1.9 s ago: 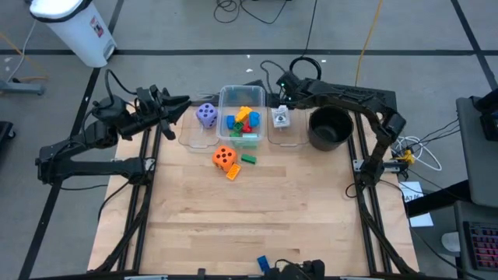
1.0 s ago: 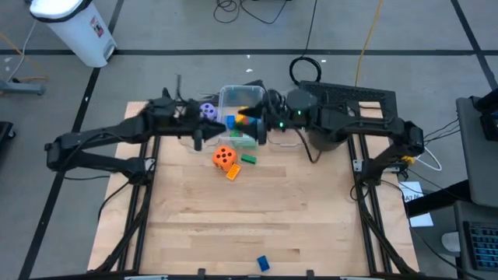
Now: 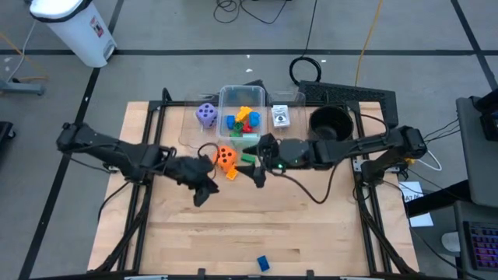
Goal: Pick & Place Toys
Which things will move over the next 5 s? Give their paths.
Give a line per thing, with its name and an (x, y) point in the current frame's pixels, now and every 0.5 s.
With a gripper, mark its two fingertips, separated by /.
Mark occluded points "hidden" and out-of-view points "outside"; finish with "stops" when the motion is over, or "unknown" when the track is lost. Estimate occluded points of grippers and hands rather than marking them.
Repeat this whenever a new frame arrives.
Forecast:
robot's left gripper: (218, 187)/(219, 191) (215, 190)/(217, 194) (218, 178)/(220, 182) (223, 170)/(226, 174) (223, 170)/(225, 173) (224, 168)/(226, 172) (224, 170)/(226, 174) stops
robot's right gripper: (236, 167)/(242, 152) (247, 193)/(256, 177) (253, 185)/(262, 170) (247, 172)/(256, 158) (246, 164)/(256, 151) (246, 169)/(254, 154) (247, 167)/(255, 154) (248, 167)/(253, 159) (249, 169)/(251, 166) (244, 176)/(244, 176) (232, 167)/(233, 164)

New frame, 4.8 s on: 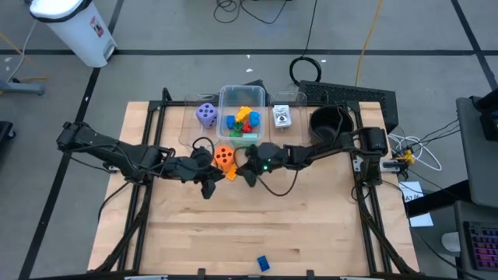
robot's right gripper: (236, 174)/(237, 172) (236, 164)/(239, 158) (243, 163)/(245, 157) (251, 155)/(254, 152) (257, 152)/(257, 152) (255, 163)/(255, 163) (249, 168)/(249, 168) (247, 153)/(247, 153) (247, 158)/(247, 158) (243, 180)/(243, 180) (238, 177)/(238, 177)

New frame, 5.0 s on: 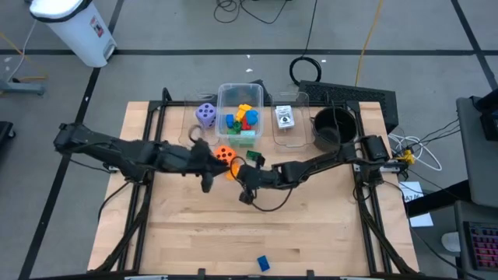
robot's left gripper: (229, 165)/(230, 169) (201, 130)/(202, 134) (195, 130)/(196, 134) stops
robot's right gripper: (238, 177)/(238, 177) (227, 169)/(227, 169) (233, 157)/(233, 157) (230, 154)/(230, 154) (247, 154)/(247, 154) (249, 150)/(249, 150) (250, 147)/(250, 147) (251, 154)/(251, 154) (244, 169)/(244, 169) (236, 175)/(236, 174) (233, 180)/(234, 172)

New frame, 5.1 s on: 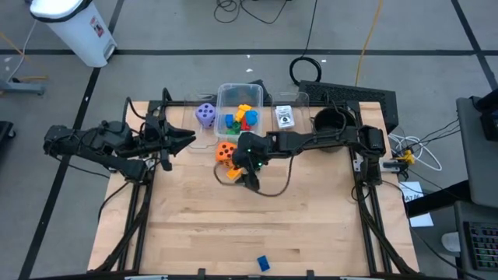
green toy brick: hidden hidden hidden hidden (249, 164) (250, 166) (250, 168) (248, 173) (238, 185) (221, 162) (220, 157)
robot's left gripper: (196, 132)/(197, 137) (196, 133)/(197, 137) (196, 133)/(197, 137) (196, 133)/(197, 137) (196, 133)/(197, 137) (196, 133)/(197, 137) (196, 133)/(197, 137) (196, 133)/(197, 137) (196, 133)/(197, 137) (209, 135)/(211, 141) (218, 130)/(221, 145)
robot's right gripper: (235, 183)/(234, 171) (243, 178)/(242, 164) (252, 178)/(252, 165) (247, 173)/(248, 159) (249, 167)/(250, 154) (250, 170)/(250, 158) (251, 172)/(252, 162) (251, 177)/(251, 171) (239, 188)/(240, 183) (223, 162)/(224, 157) (222, 160)/(222, 155)

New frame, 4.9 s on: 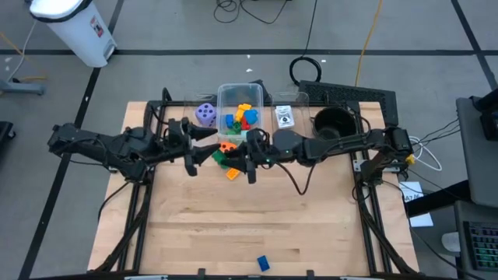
green toy brick: (220, 159) (220, 148) (219, 142) (219, 141) (219, 136) (218, 113) (235, 96) hidden hidden hidden (248, 131)
robot's left gripper: (219, 130)/(221, 144) (216, 128)/(217, 142) (220, 127)/(221, 140) (228, 127)/(228, 138) (227, 128)/(227, 134) (221, 104)/(223, 111) (244, 90)/(247, 96) (247, 101)/(250, 105) (245, 117)/(248, 122) (244, 122)/(247, 128) (246, 114)/(252, 123)
robot's right gripper: (222, 161)/(223, 156) (222, 152)/(221, 147) (222, 144)/(222, 140) (222, 144)/(222, 139) (223, 145)/(222, 137) (235, 144)/(230, 135) (255, 158)/(255, 147) (277, 163)/(280, 155) (281, 159)/(284, 153) stops

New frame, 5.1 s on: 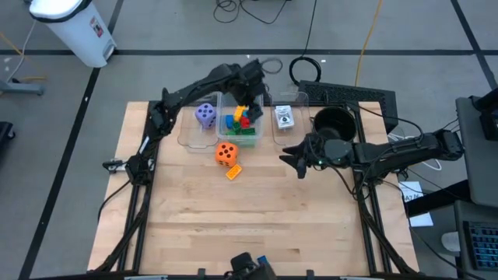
robot's left gripper: (250, 107)/(256, 116) (251, 88)/(254, 97) (253, 127)/(254, 133) (234, 180)/(235, 185) (221, 201)/(219, 207) (207, 217)/(204, 224) (203, 220)/(200, 228) (204, 217)/(201, 225) stops
robot's right gripper: (279, 157)/(283, 151) (279, 154)/(281, 148) (279, 156)/(280, 150) (275, 172)/(275, 166) (256, 233)/(256, 222) (257, 260)/(257, 248) (263, 259)/(263, 247) (262, 263)/(261, 251) (261, 264)/(260, 252) (263, 236)/(264, 225) (256, 208)/(260, 197)

